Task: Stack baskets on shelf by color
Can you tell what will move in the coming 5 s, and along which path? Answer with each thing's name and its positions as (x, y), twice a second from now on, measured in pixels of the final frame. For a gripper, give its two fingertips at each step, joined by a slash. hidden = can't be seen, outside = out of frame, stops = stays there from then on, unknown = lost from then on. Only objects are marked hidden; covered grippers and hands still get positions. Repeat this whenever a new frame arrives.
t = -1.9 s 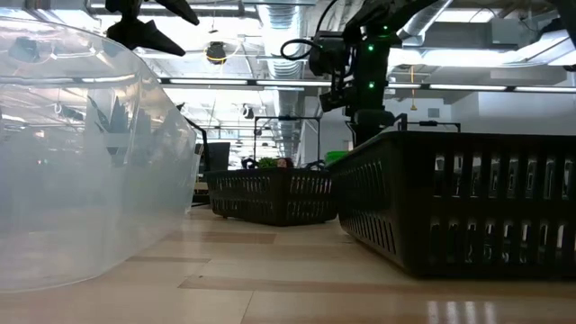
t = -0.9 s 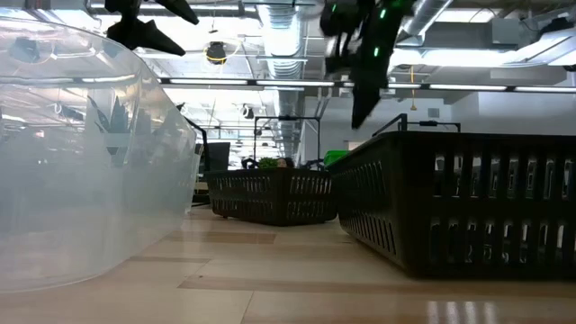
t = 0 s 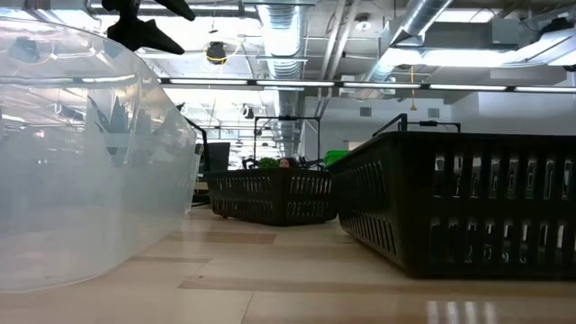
green plastic basket: hidden hidden hidden hidden hidden (531, 70) (467, 54) (385, 42) (351, 77) (349, 123) (357, 135)
robot's left gripper: (183, 52)/(194, 23) (182, 52)/(193, 24) (181, 55)/(192, 26) (179, 56)/(191, 27) (179, 58)/(192, 30) (179, 58)/(192, 30) (178, 58)/(192, 29) (180, 57)/(193, 30) (182, 57)/(193, 31) (183, 62)/(197, 39) (184, 65)/(198, 43)
robot's right gripper: outside outside outside outside outside (525, 38)/(525, 39) (456, 15)/(456, 15) (367, 19)/(367, 19) (333, 69)/(333, 69) (344, 126)/(344, 126) (356, 134)/(356, 134)

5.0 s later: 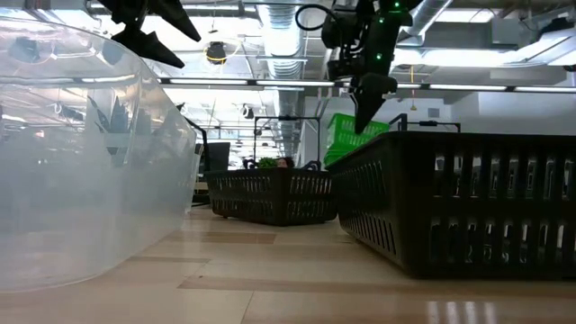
green plastic basket: (357, 135) (359, 135) (360, 135) (357, 133) (354, 132) (354, 134) (355, 142) (354, 150) (353, 157) (352, 163) (352, 163)
robot's left gripper: (184, 65)/(198, 43) (183, 65)/(199, 43) (183, 65)/(199, 43) (183, 65)/(199, 43) (183, 65)/(199, 43) (183, 65)/(199, 43) (183, 65)/(199, 43) (183, 65)/(199, 43) (183, 65)/(198, 42) (183, 62)/(195, 36) (174, 56)/(181, 23)
robot's right gripper: (356, 134)/(356, 134) (357, 134)/(357, 134) (357, 134)/(357, 134) (355, 134)/(355, 134) (349, 132)/(349, 132) (351, 133)/(351, 133) (355, 143)/(354, 143) (349, 145)/(348, 145) (342, 125)/(341, 125) (369, 68)/(370, 78) (438, 30)/(430, 50)

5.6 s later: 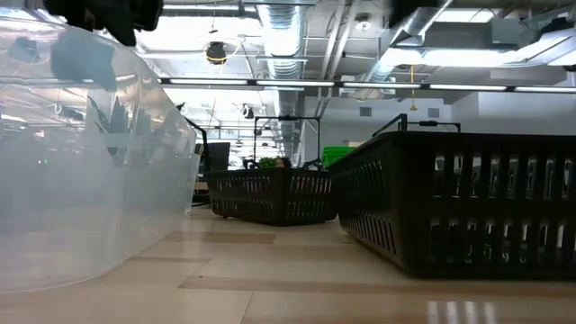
clear plastic bin: hidden hidden hidden hidden hidden hidden (218, 187) (267, 187) stops
black slotted basket: (273, 196) (273, 196) (273, 196) (273, 196) (273, 196) (273, 196) (335, 197) (398, 198) hidden hidden hidden
black slotted basket: (464, 203) (464, 203) (464, 203) (464, 203) (464, 203) (464, 203) (479, 205) (485, 205) stops
robot's left gripper: (124, 88)/(137, 51) (102, 79)/(118, 49) (67, 109)/(96, 103) (64, 134)/(94, 131) (72, 149)/(101, 150) (57, 144)/(77, 159) (118, 181)/(142, 184) (196, 160)/(224, 143) (184, 57)/(208, 30) outside outside
robot's right gripper: (384, 11)/(382, 31) (240, 47)/(247, 57) (208, 57)/(218, 68) (212, 43)/(221, 56) (216, 46)/(224, 59) (222, 53)/(229, 65) (238, 68)/(243, 78) (282, 95)/(282, 103) (242, 70)/(253, 86) (193, 112)/(212, 127) (178, 162)/(199, 171)

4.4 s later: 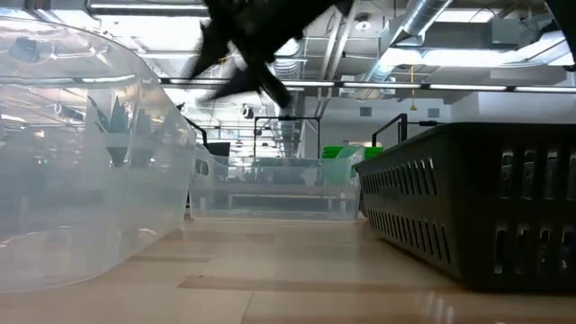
clear plastic bin: (275, 187) (268, 187) (280, 185) (263, 144) (246, 102) (238, 87) (241, 111) (234, 136) (231, 152) (231, 161) (231, 162)
robot's right gripper: (191, 93)/(209, 109) (174, 157)/(196, 168) (214, 166)/(215, 167) (184, 34)/(184, 34) (212, 31)/(212, 32) (241, 76)/(241, 76) (245, 104)/(245, 104) (232, 126)/(232, 126) (230, 135)/(231, 135) (223, 131)/(228, 130) (269, 131)/(276, 130)

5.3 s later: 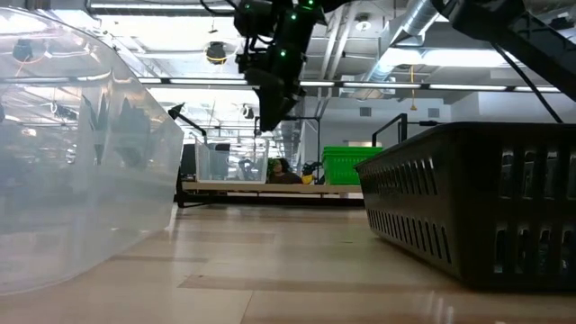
clear plastic bin: (72, 151) (72, 151) (72, 151) (72, 151) (72, 151) (72, 151) (72, 151) (72, 151) (77, 152) (98, 156) (113, 162)
robot's left gripper: outside outside outside outside outside (107, 3)/outside (107, 6)/outside (109, 7)/outside stops
robot's right gripper: (263, 131)/(271, 130) (267, 147)/(274, 146) (256, 141)/(263, 142) (233, 39)/(241, 56) outside outside/(164, 14) (147, 52)/(164, 69) (141, 103)/(160, 114) (163, 142)/(176, 148) (219, 158)/(220, 159) (250, 156)/(255, 157)

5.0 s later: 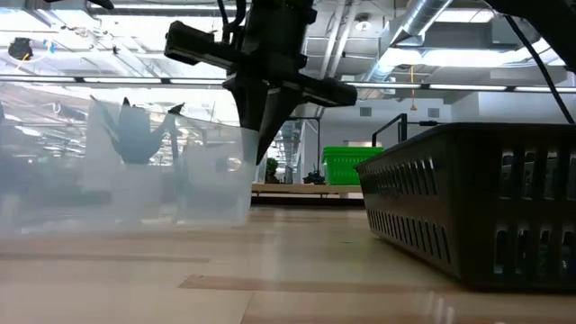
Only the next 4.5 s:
clear plastic bin: (113, 162) (121, 168) (122, 169) (122, 169) (128, 169) (212, 176) (213, 94) (223, 33) (233, 101) (238, 102)
robot's right gripper: (250, 156)/(255, 157) (255, 46)/(276, 61) (286, 49)/(259, 47) (267, 132)/(233, 124) (272, 166)/(238, 158) (269, 180)/(267, 180) (240, 66)/(240, 66) (222, 2)/(222, 2) (221, 93)/(221, 93) (230, 100)/(230, 100)

